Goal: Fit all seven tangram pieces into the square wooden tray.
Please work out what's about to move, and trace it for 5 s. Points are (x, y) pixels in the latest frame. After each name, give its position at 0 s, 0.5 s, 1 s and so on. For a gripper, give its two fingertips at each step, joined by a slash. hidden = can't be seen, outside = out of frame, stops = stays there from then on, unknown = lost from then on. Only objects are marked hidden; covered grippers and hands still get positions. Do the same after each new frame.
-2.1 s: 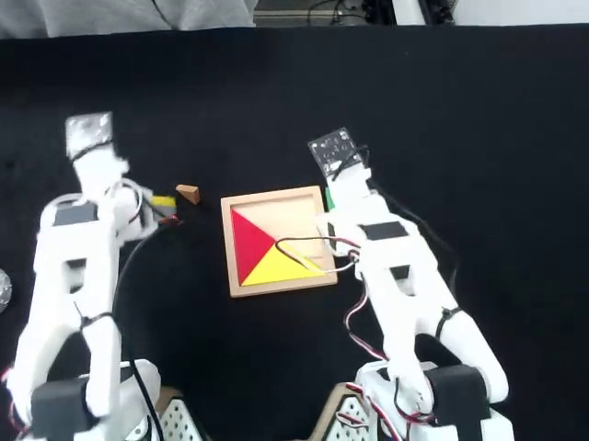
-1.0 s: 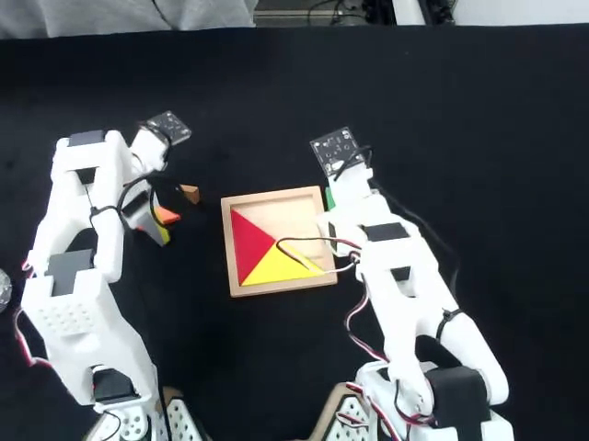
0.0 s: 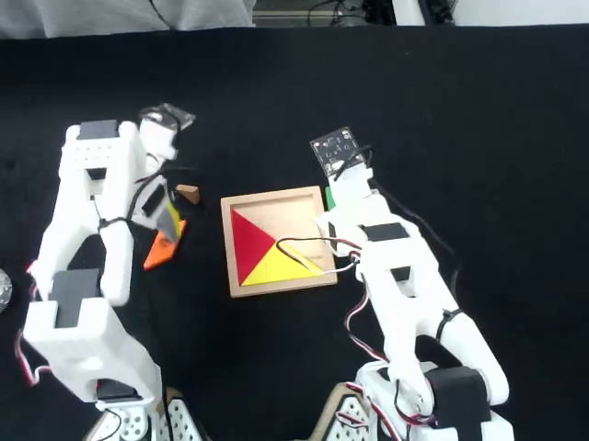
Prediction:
orange parallelogram: (165, 244) (163, 245) (160, 247) (157, 247) (153, 246) (153, 246) (153, 246) (153, 246) (153, 246) (155, 247) (178, 245)
left gripper: (176, 241)/(145, 220) (192, 252)/(150, 236) (190, 258)/(149, 243) (183, 253)/(144, 239) (173, 243)/(136, 230) (175, 251)/(138, 238) (174, 254)/(138, 241) (172, 248)/(139, 238) (168, 256)/(142, 243) (171, 253)/(144, 241) (194, 248)/(167, 238)
right gripper: (344, 232)/(357, 226) (344, 232)/(357, 226) (344, 232)/(357, 226) (344, 232)/(357, 226) (344, 232)/(357, 226) (344, 232)/(357, 226) (344, 232)/(357, 226) (344, 232)/(357, 226) (344, 232)/(357, 226) (344, 232)/(357, 226) (356, 230)/(369, 225)

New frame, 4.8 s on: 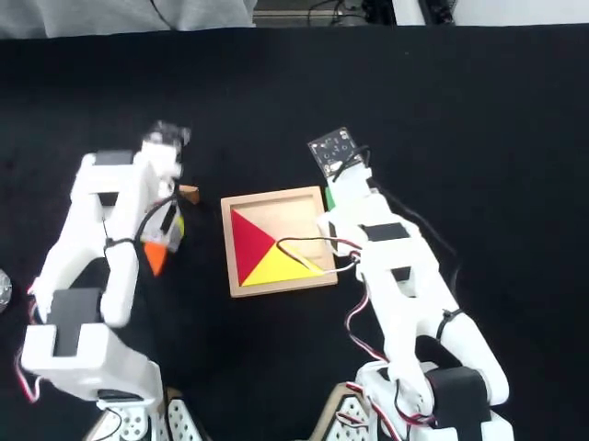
orange parallelogram: (156, 247) (211, 243) (266, 239) (309, 236) (309, 242) (309, 247) (310, 248) (311, 250) (311, 252) stops
left gripper: (173, 251)/(145, 240) (227, 243)/(199, 236) (280, 236)/(253, 233) (323, 231)/(296, 231) (324, 235)/(296, 235) (324, 239)/(297, 239) (324, 239)/(297, 239) (325, 238)/(298, 238) (326, 234)/(298, 234) (329, 215)/(295, 217) (228, 193)/(190, 201)
right gripper: (344, 232)/(357, 226) (374, 228)/(387, 225) (403, 224)/(418, 223) (427, 220)/(442, 222) (427, 220)/(442, 222) (427, 220)/(442, 222) (427, 220)/(442, 222) (427, 220)/(442, 222) (427, 220)/(442, 222) (427, 220)/(442, 222) (414, 220)/(429, 221)

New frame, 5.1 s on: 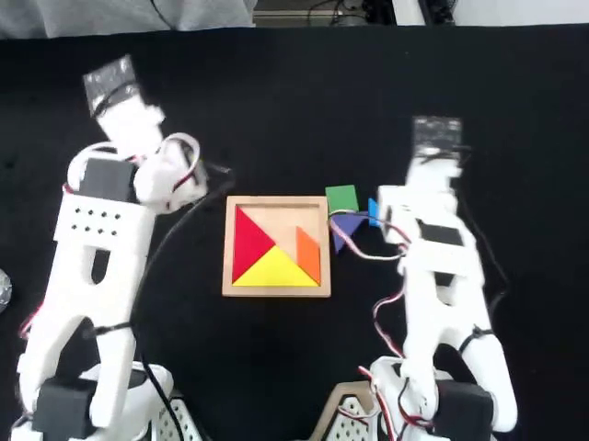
orange parallelogram: (308, 255) (308, 255) (301, 255) (295, 258) stops
square wooden tray: (277, 246) (277, 246) (270, 249) (264, 252) stops
large red triangle: (248, 244) (248, 244) (240, 249) (234, 253) stops
large yellow triangle: (275, 271) (275, 271) (270, 274) (264, 277) stops
purple triangle: (345, 228) hidden (345, 228) (344, 226) (344, 232) (343, 240) (342, 243) (342, 243) (342, 242) (342, 242) (324, 223)
left gripper: (202, 188)/(164, 198) (145, 209)/(121, 225) (144, 208)/(121, 225) (152, 209)/(126, 225) stops
right gripper: (410, 220)/(425, 220) (348, 230)/(362, 225) (329, 226)/(343, 219) (359, 215)/(372, 209) (368, 223)/(383, 213) (372, 236)/(390, 220) (361, 247)/(379, 226) (339, 256)/(357, 232) (338, 253)/(354, 232) (338, 252)/(353, 232) (319, 234)/(335, 214)

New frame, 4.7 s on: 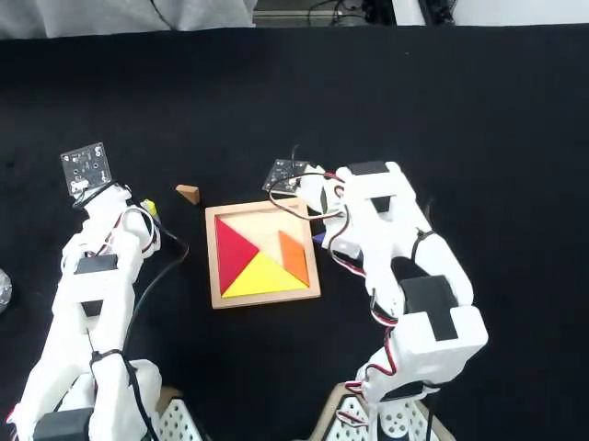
purple triangle: (342, 242) (312, 211) (297, 211) (290, 214) (289, 220) (290, 222) (290, 222) (289, 221) (286, 222) (285, 222) hidden
right gripper: (338, 252)/(353, 232) (306, 222)/(323, 202) (291, 222)/(308, 202) (283, 225)/(300, 205) (282, 231)/(298, 210) (281, 233)/(300, 212) (280, 233)/(301, 211) (333, 208)/(350, 192) (302, 230)/(315, 219) (294, 235)/(307, 225) (274, 244)/(286, 234)

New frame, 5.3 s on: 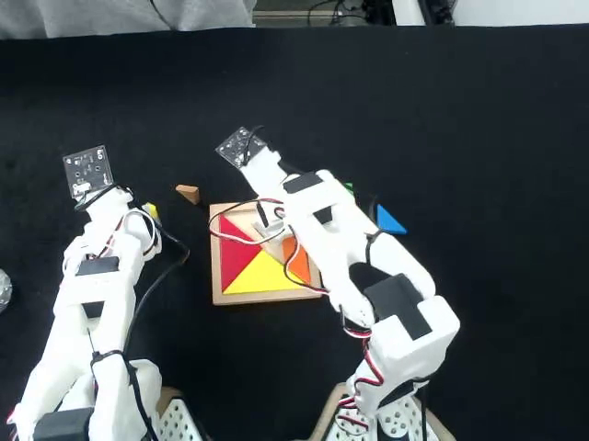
small tan triangle: (189, 193) (189, 193) (189, 193) (189, 193) hidden hidden (180, 204) (180, 204) (182, 208) (190, 227) (185, 240)
left gripper: (156, 209)/(129, 227) (156, 209)/(129, 227) (156, 209)/(129, 227) (156, 209)/(129, 227) (198, 188)/(169, 199) (207, 185)/(177, 189) (168, 197)/(141, 198) (155, 192)/(128, 196) (177, 196)/(152, 200) (209, 219)/(183, 215) (179, 261)/(160, 241)
right gripper: (280, 242)/(292, 232) (287, 246)/(299, 236) (284, 255)/(296, 244) (296, 259)/(308, 249) (323, 241)/(336, 233) (340, 230)/(353, 224) stops

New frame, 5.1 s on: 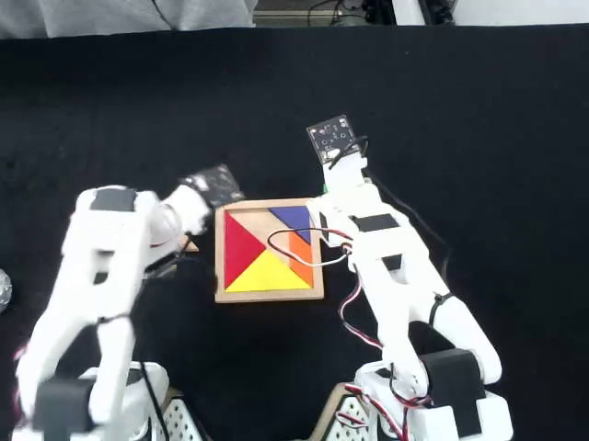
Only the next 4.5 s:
left gripper: (169, 270)/(153, 246) (185, 226)/(155, 241) (201, 220)/(164, 250) (197, 222)/(163, 251) (193, 224)/(162, 251) (190, 225)/(161, 252) (189, 225)/(159, 251) (188, 224)/(156, 251) (189, 226)/(160, 252) (191, 228)/(164, 253)

